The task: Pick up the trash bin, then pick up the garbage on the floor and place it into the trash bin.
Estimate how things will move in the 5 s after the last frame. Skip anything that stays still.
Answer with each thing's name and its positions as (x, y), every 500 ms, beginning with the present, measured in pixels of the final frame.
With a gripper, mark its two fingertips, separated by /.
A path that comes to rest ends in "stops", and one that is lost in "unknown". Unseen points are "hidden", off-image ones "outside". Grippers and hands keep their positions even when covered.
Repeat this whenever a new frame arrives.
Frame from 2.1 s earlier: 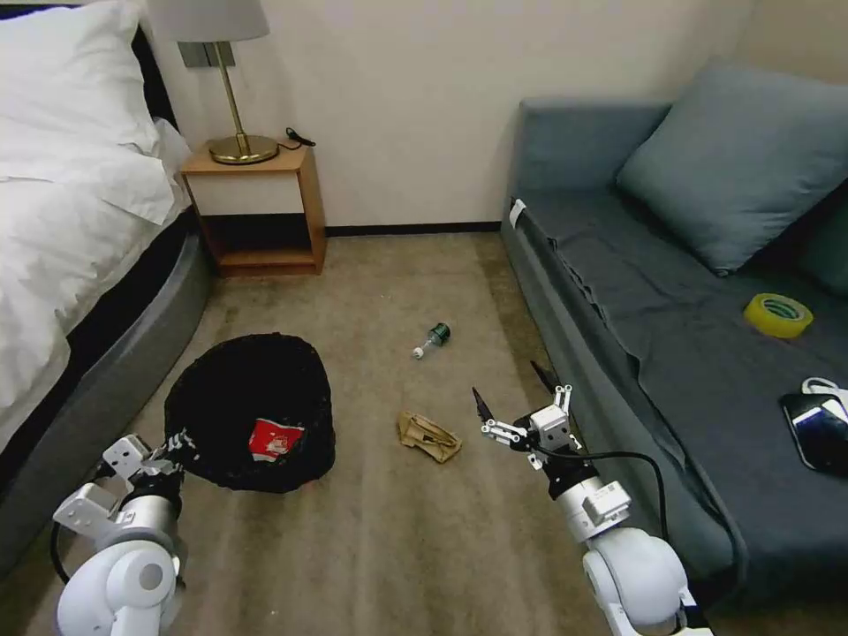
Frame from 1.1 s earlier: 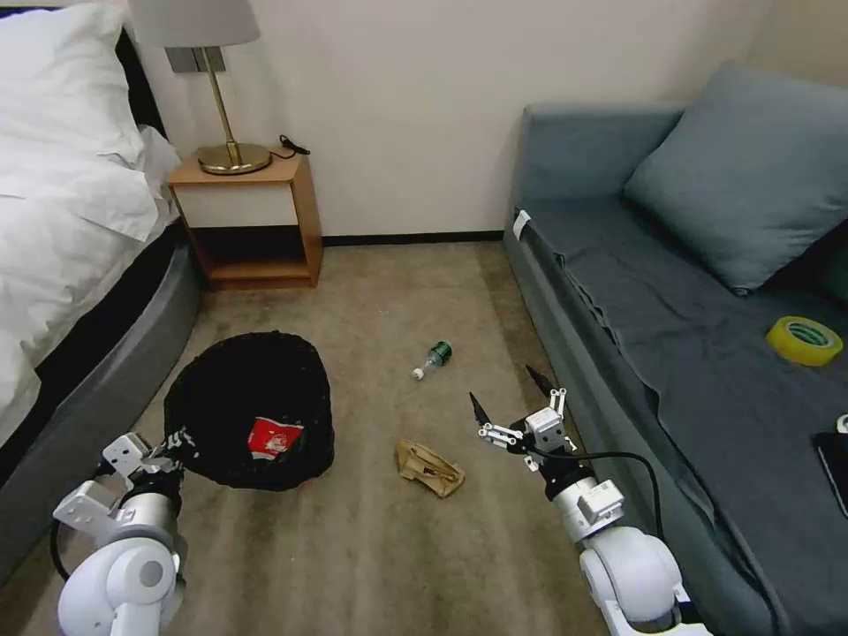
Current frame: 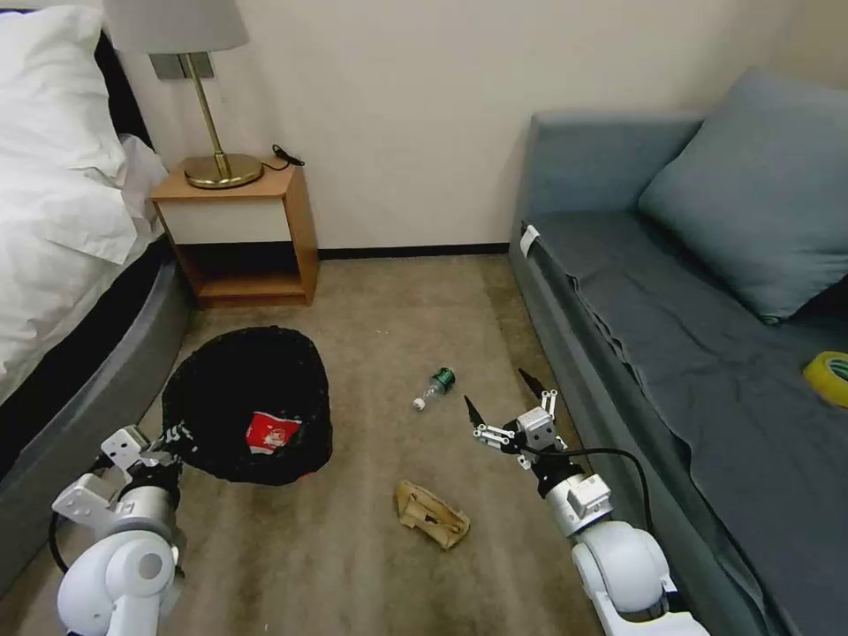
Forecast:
trash bin with black liner: (248, 405) (248, 404) (265, 404) (270, 409) (261, 419) (254, 433) (249, 437) (246, 435) (249, 436) (250, 434) (265, 433)
crumpled brown paper bag: (432, 514) (432, 531) (432, 534) (432, 534) (432, 534) (431, 533) (426, 528) (430, 529) (433, 524) (436, 500) (426, 441)
robot's left gripper: (181, 419)/(183, 417) (182, 419)/(184, 417) (200, 410)/(202, 408) (214, 418)/(216, 416) (201, 426)/(203, 425) (196, 443)/(198, 441) (187, 448)/(189, 447) (187, 447)/(188, 445) (190, 446)/(192, 445) (188, 445)/(190, 444) (209, 439)/(211, 438)
robot's right gripper: (522, 374)/(469, 401) (514, 379)/(462, 406) (467, 382)/(427, 412) (482, 451)/(447, 474) (470, 483)/(443, 513) (472, 523)/(448, 556) (463, 514)/(438, 546) (464, 515)/(441, 547) (457, 521)/(444, 540) (450, 520)/(450, 521) (451, 456)/(451, 456)

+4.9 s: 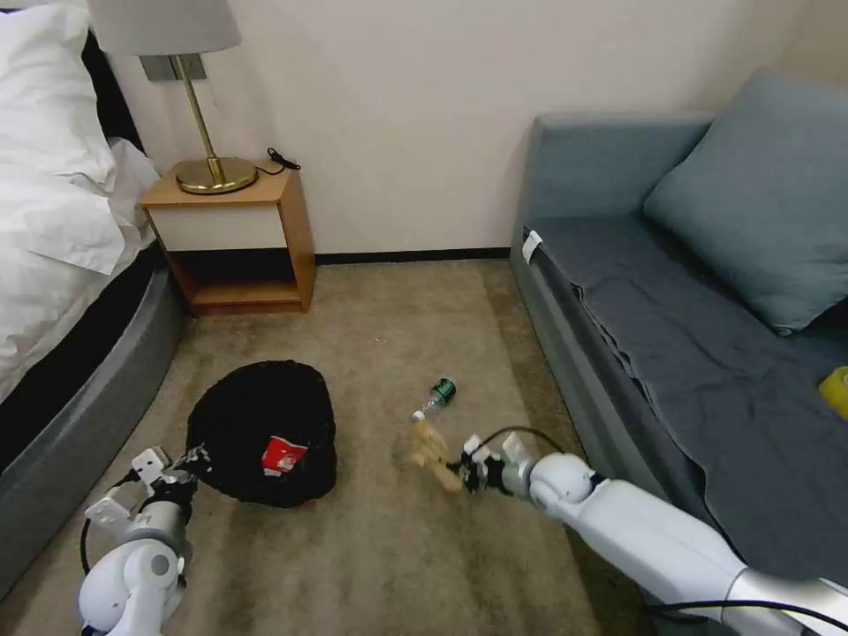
trash bin with black liner: (261, 433) (283, 433) (305, 433) (307, 434) (310, 434) (294, 433) (274, 432) (255, 431) (241, 432) stops
crumpled brown paper bag: (436, 454) (388, 387) (341, 319) (320, 365) (300, 411) (288, 431) (279, 444) (268, 455) (254, 458) (259, 458) (260, 453)
robot's left gripper: (201, 441)/(203, 439) (227, 427)/(228, 426) (251, 428)/(253, 427) (262, 426)/(264, 425) (256, 432)/(258, 431) (248, 429)/(250, 428) (195, 439)/(197, 438) (196, 434)/(198, 433) (180, 438)/(182, 437) (185, 439)/(187, 438) (184, 431)/(186, 429)
robot's right gripper: (452, 474)/(452, 474) (451, 364)/(451, 364) (361, 342)/(360, 343) (302, 415)/(302, 415) (324, 411)/(313, 427) (328, 387)/(298, 427) (381, 308)/(341, 324) (441, 341)/(404, 354) (471, 366)/(434, 374) (459, 386)/(422, 391) (458, 409)/(422, 418)

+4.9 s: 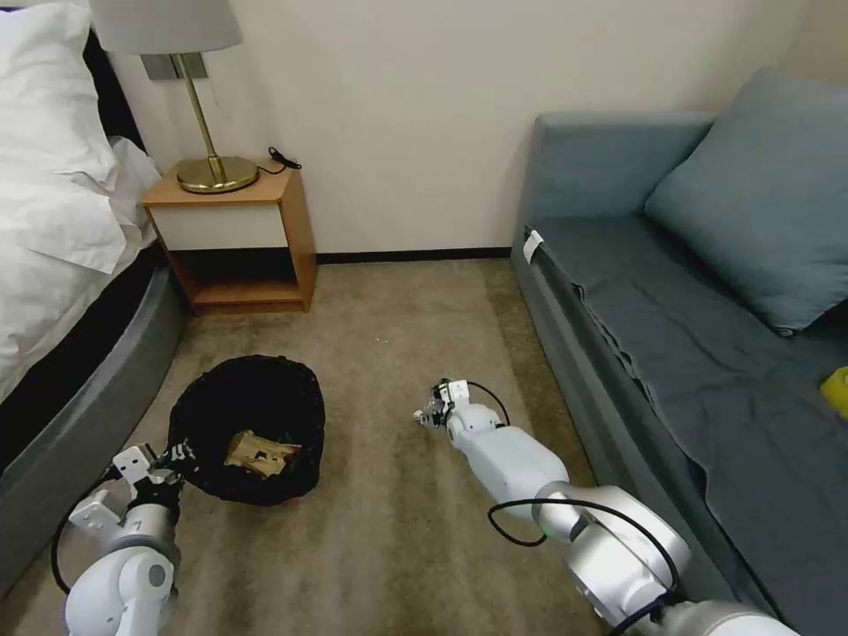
trash bin with black liner: (246, 429) (244, 425) (238, 421) (242, 408) (245, 407) (246, 406) (246, 405) (246, 407) (244, 410) (241, 413) (238, 417)
crumpled brown paper bag: (261, 454) (257, 448) (253, 445) (256, 432) (259, 431) (262, 430) (262, 429) (261, 430) (259, 433) (257, 437) (255, 440)
robot's left gripper: (185, 435)/(187, 433) (184, 428)/(186, 427) (177, 425)/(179, 424) (181, 412)/(183, 411) (184, 411)/(186, 410) (187, 410)/(188, 409) (187, 410)/(188, 408) (186, 411)/(188, 410) (186, 409)/(188, 408) (186, 412)/(188, 411) (182, 423)/(183, 422)
robot's right gripper: (463, 407)/(426, 415) (420, 383)/(384, 397) (421, 353)/(382, 371) (455, 348)/(414, 365) (454, 352)/(414, 367) (455, 355)/(415, 371) (454, 358)/(414, 374) (453, 363)/(413, 379) (450, 368)/(410, 384) (454, 370)/(415, 384) (446, 398)/(406, 401)

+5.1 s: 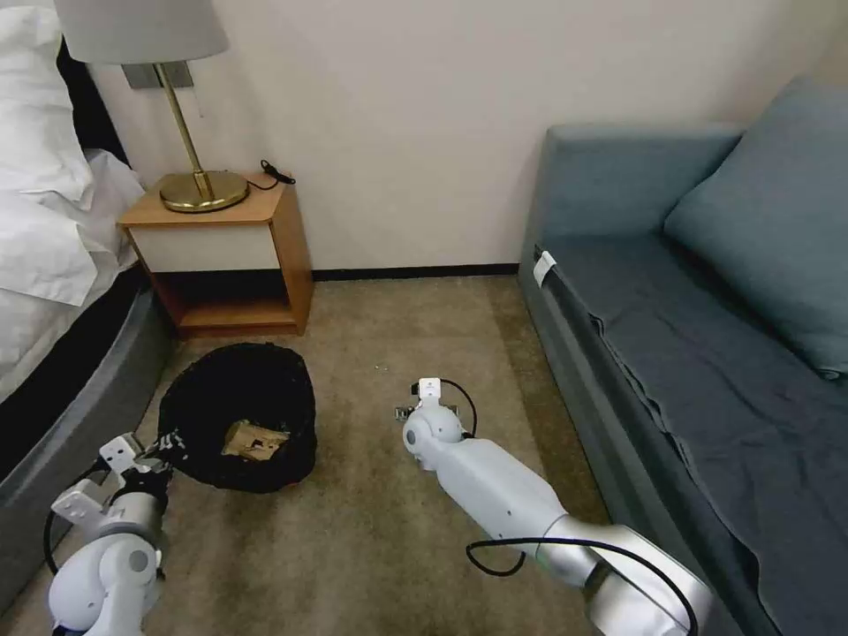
trash bin with black liner: (237, 417) (239, 418) (237, 425) (237, 431) (238, 436) (237, 437) (255, 428) (273, 420) (292, 411) (300, 414) (309, 417)
crumpled brown paper bag: (254, 441) (257, 441) (253, 449) (253, 454) (253, 460) (253, 461) (270, 452) (287, 443) (303, 433) (313, 436) (322, 438)
plastic bottle with green label: hidden (440, 437) (440, 437) (440, 437) (444, 443) hidden hidden hidden (415, 282) (372, 314) (330, 345)
robot's left gripper: (177, 425)/(179, 424) (175, 424)/(177, 423) (178, 430)/(180, 429) (177, 439)/(179, 438) (178, 442)/(179, 441) (178, 444)/(179, 443) (182, 430)/(184, 429) (206, 421)/(208, 420) (236, 410)/(237, 409) (261, 407)/(262, 406) (262, 414)/(264, 413)
robot's right gripper: (448, 408)/(407, 409) (475, 434)/(435, 426) (480, 435)/(442, 423) (472, 432)/(433, 423) (474, 446)/(436, 440) (464, 451)/(437, 447) (448, 441)/(438, 440) (432, 345)/(422, 344) (418, 285)/(406, 285) (357, 310)/(346, 314) (329, 358)/(318, 364)

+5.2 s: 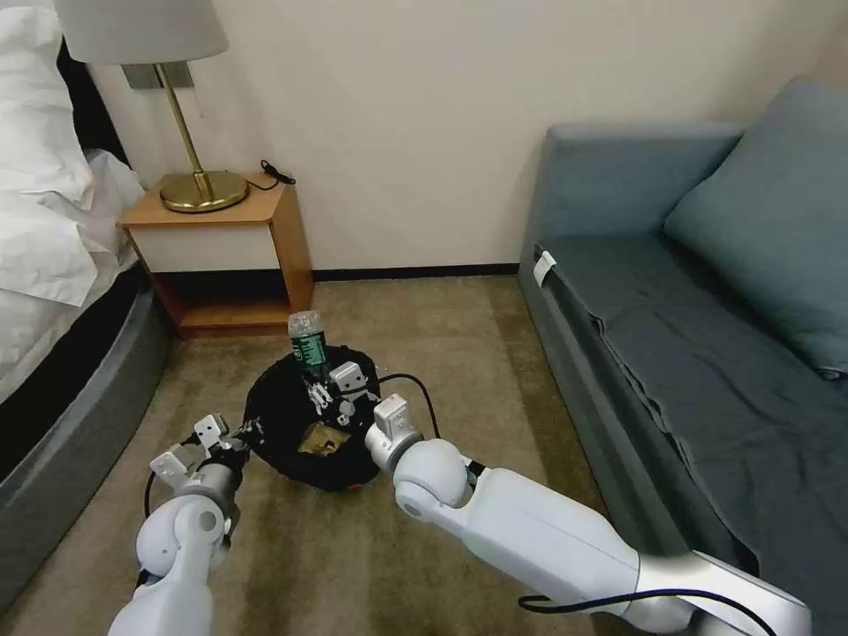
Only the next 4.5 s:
trash bin with black liner: (313, 419) (309, 423) (305, 427) (305, 431) stops
crumpled brown paper bag: (326, 439) (321, 443) (316, 447) stops
plastic bottle with green label: (313, 358) (310, 397) (307, 437) (307, 443) (309, 440) (310, 437) stops
robot's left gripper: (260, 416)/(262, 415) (256, 416)/(257, 415) (252, 423)/(254, 422) (245, 442)/(246, 441) (247, 442)/(257, 435) (222, 424)/(258, 403) (191, 408)/(250, 400) (183, 422)/(246, 411) (185, 452)/(248, 435) (194, 441)/(259, 429)
robot's right gripper: (321, 362)/(308, 370) (334, 375)/(293, 402) (345, 346)/(295, 378) (428, 347)/(379, 372) (466, 370)/(415, 394) (484, 370)/(431, 391) (503, 375)/(448, 388) (545, 394)/(486, 404) (562, 402)/(501, 412) (581, 404)/(516, 412)

